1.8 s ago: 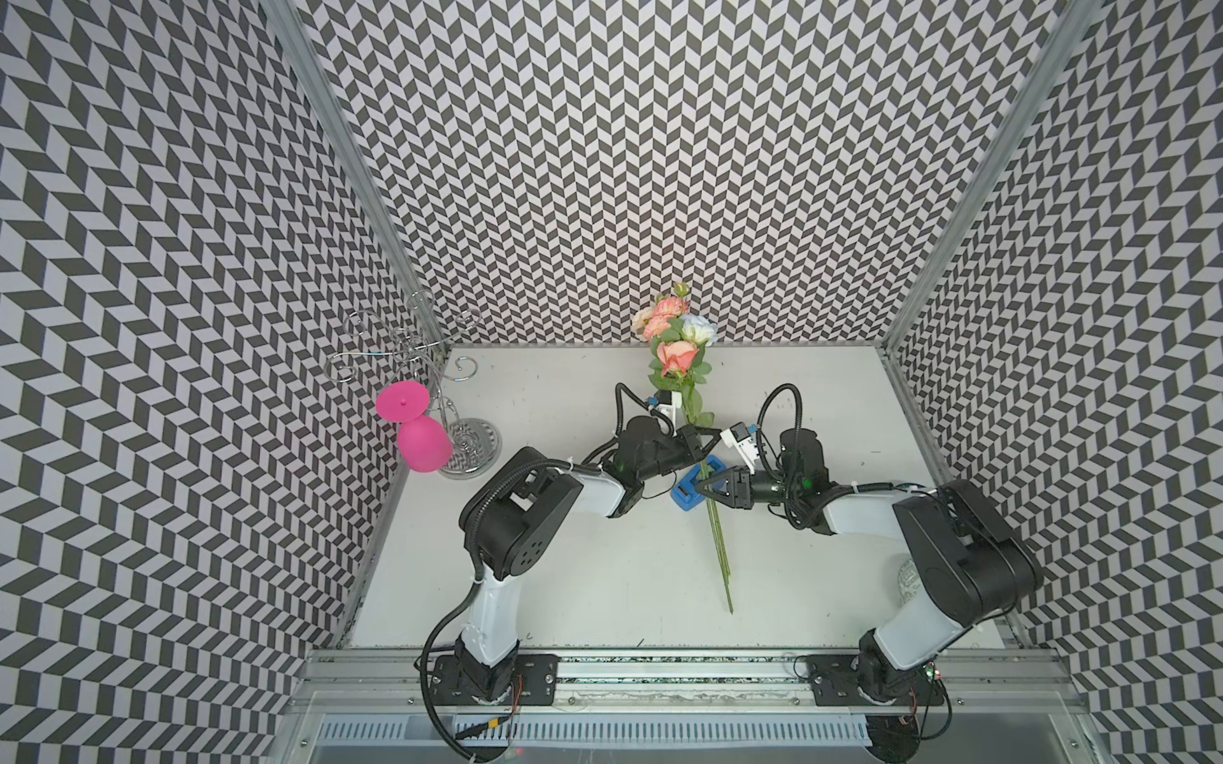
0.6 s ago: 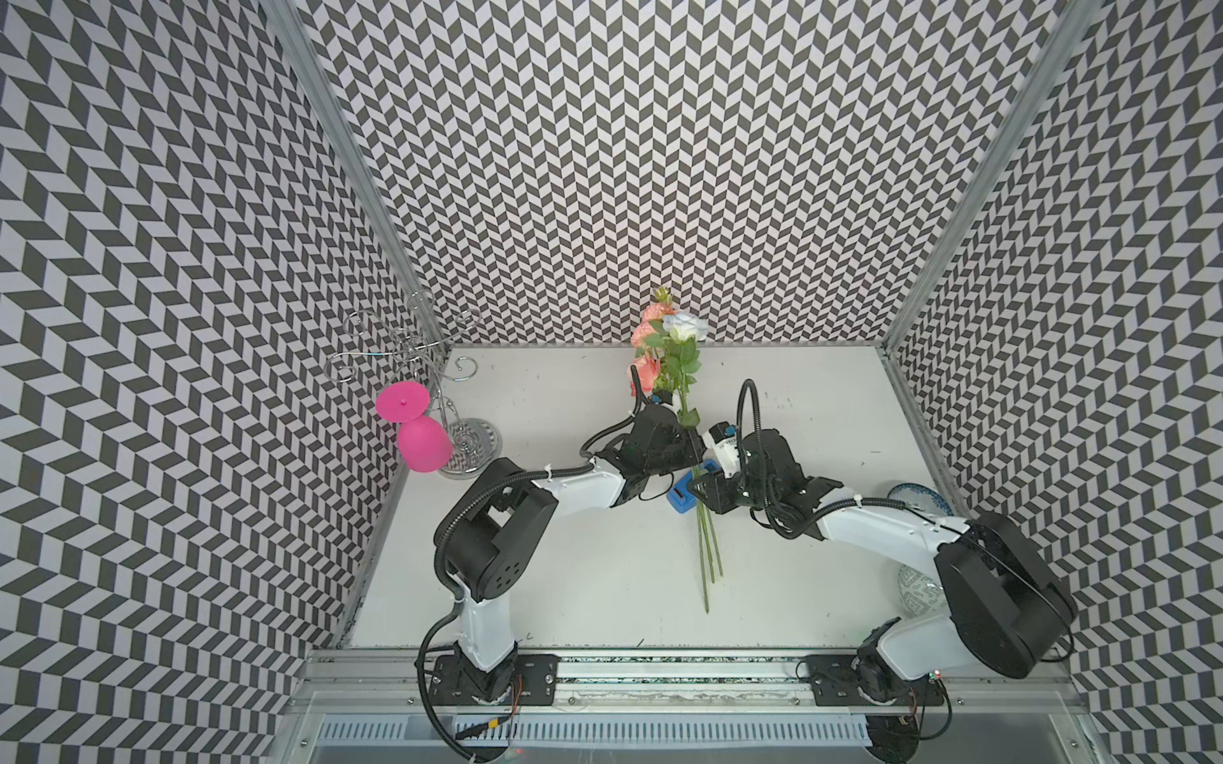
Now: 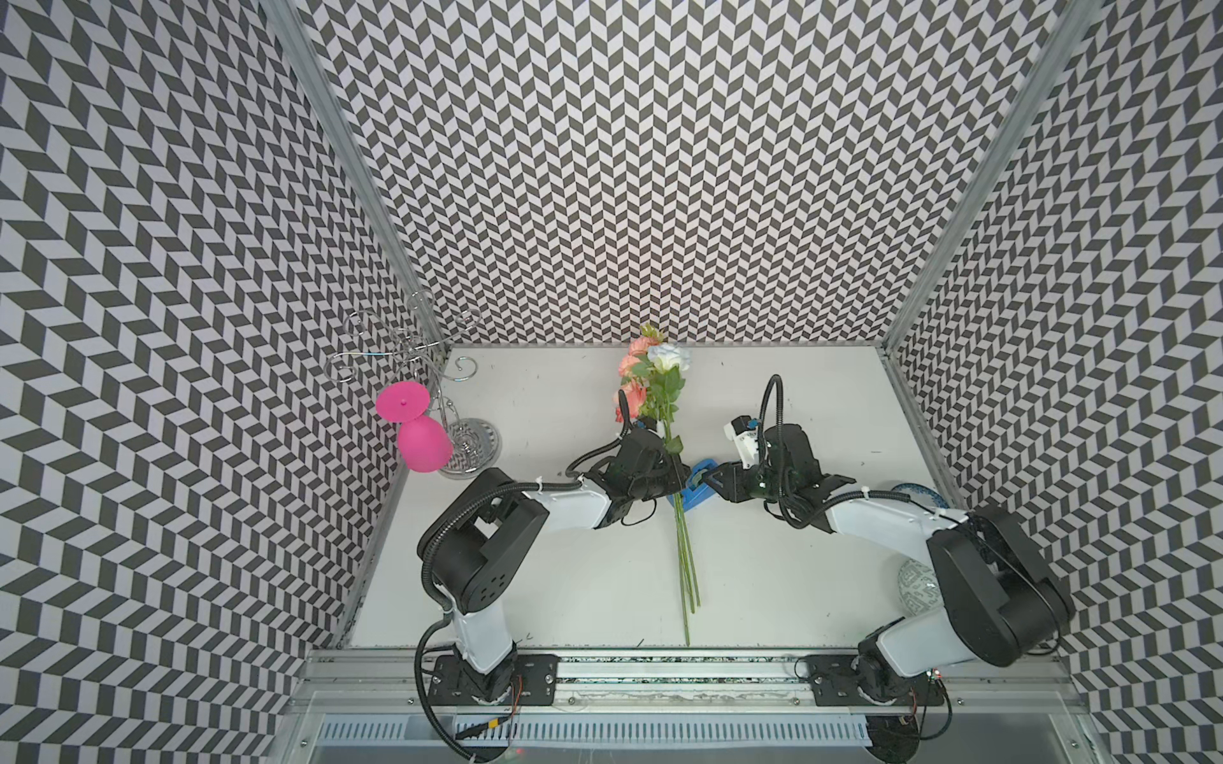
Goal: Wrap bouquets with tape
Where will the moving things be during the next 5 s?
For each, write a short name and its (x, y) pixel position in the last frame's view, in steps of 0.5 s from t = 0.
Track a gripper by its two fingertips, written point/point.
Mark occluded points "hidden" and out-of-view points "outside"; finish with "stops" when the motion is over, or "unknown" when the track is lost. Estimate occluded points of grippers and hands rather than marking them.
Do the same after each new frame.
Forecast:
artificial flower bouquet: (665, 434) (659, 436) (652, 439) (645, 443) (646, 430) (643, 419) (635, 425) (631, 429) (629, 431) stops
robot's left gripper: (687, 470)/(690, 470) (680, 473)/(682, 473) (671, 475)/(673, 474) (667, 480)/(669, 479) (671, 454)/(673, 453) (663, 450)/(665, 449) (659, 460)/(661, 459) (655, 460)/(657, 459) (653, 462)/(654, 461) stops
robot's right gripper: (703, 477)/(713, 475) (699, 473)/(711, 470) (698, 473)/(711, 470) (691, 487)/(703, 482) (685, 513)/(694, 508) (685, 495)/(696, 491) (680, 488)/(690, 484) (661, 465)/(673, 460) (656, 472)/(670, 463) stops

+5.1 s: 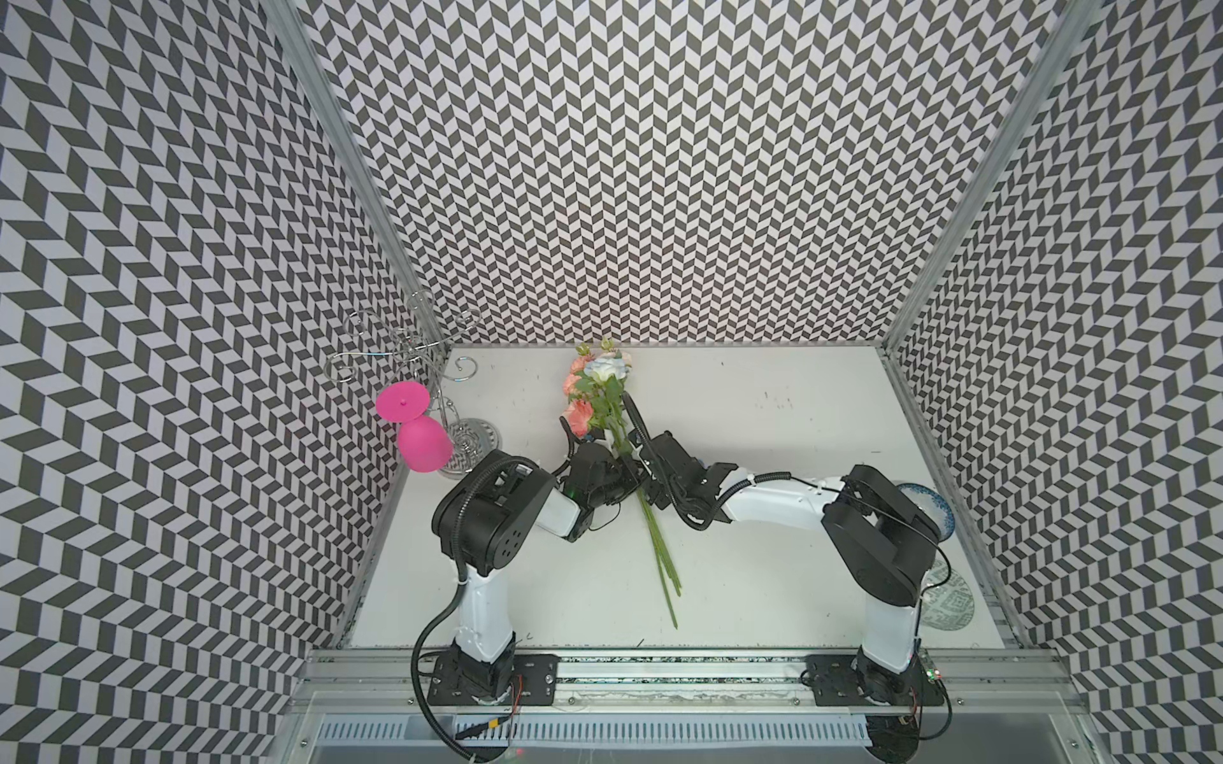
artificial flower bouquet: (619, 435) (613, 437) (615, 437) (619, 437) (621, 435) (616, 437) (612, 438) (608, 441) (606, 435) (617, 388) (621, 361)
robot's left gripper: (647, 466)/(649, 465) (641, 466)/(642, 465) (646, 468)/(647, 467) (650, 468)/(651, 466) (649, 466)/(650, 465) (643, 470)/(645, 468) (641, 470)/(642, 468) (638, 468)/(639, 466) (638, 462)/(639, 461) (648, 418)/(649, 417) (656, 399)/(657, 399)
robot's right gripper: (649, 476)/(664, 462) (646, 475)/(661, 461) (644, 473)/(661, 459) (641, 469)/(661, 452) (646, 473)/(665, 456) (644, 470)/(664, 453) (642, 481)/(662, 462) (643, 483)/(663, 464) (630, 451)/(651, 434) (660, 451)/(677, 440) (642, 464)/(651, 455)

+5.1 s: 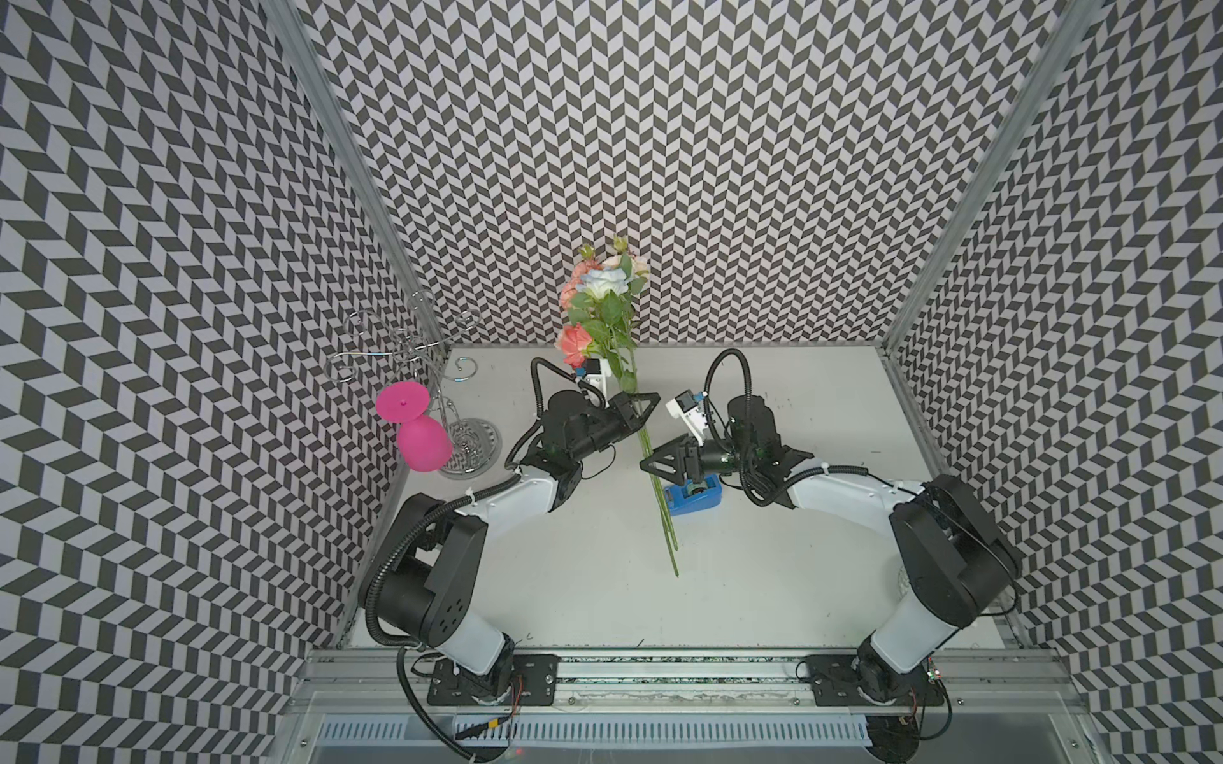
artificial flower bouquet: (621, 357) (619, 351) (618, 354) (616, 351) (609, 356) (610, 355) (613, 351) (610, 351) (610, 350) (597, 382) (584, 415)
robot's left gripper: (658, 397)/(659, 396) (662, 392)/(663, 391) (645, 410)/(660, 403) (644, 415)/(646, 414) (644, 420)/(646, 419) (649, 405)/(651, 404) (634, 410)/(650, 403) (636, 416)/(647, 412) (640, 420)/(643, 419) (608, 454)/(610, 454) (582, 476)/(589, 475)
robot's right gripper: (641, 465)/(649, 456) (642, 458)/(642, 457) (643, 460)/(645, 458) (631, 457)/(634, 456) (635, 465)/(650, 455) (627, 471)/(631, 467) (631, 472)/(633, 471) (632, 470)/(634, 469) (624, 475)/(638, 467) (656, 449)/(686, 435) (674, 458)/(705, 446)

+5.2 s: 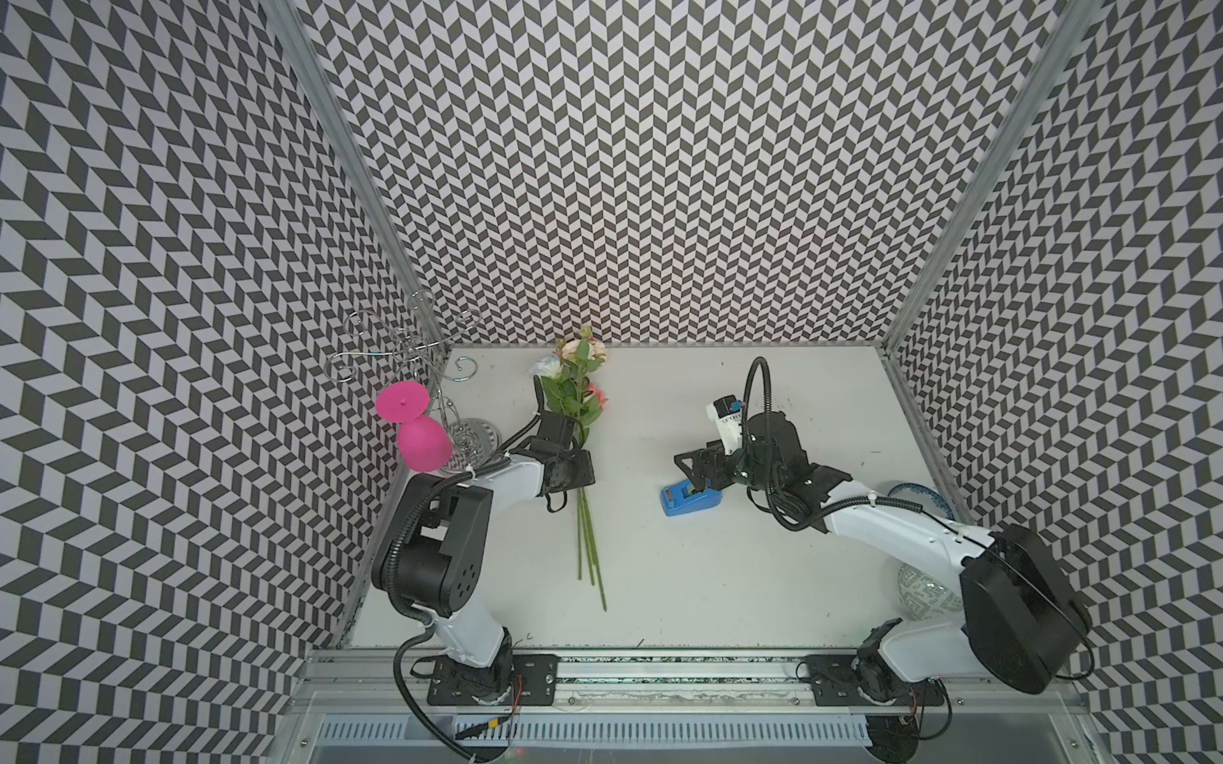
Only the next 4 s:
robot's left gripper: (569, 476)/(591, 471) (540, 426)/(585, 417) (520, 429)/(569, 429) (486, 451)/(534, 445) (485, 446)/(533, 442) stops
robot's right gripper: (677, 458)/(707, 446) (727, 417)/(762, 411) (804, 414)/(852, 420) (806, 447)/(855, 451) (804, 437)/(852, 440) (808, 432)/(857, 435) (810, 435)/(859, 438) (799, 438)/(846, 437) (802, 433)/(850, 433)

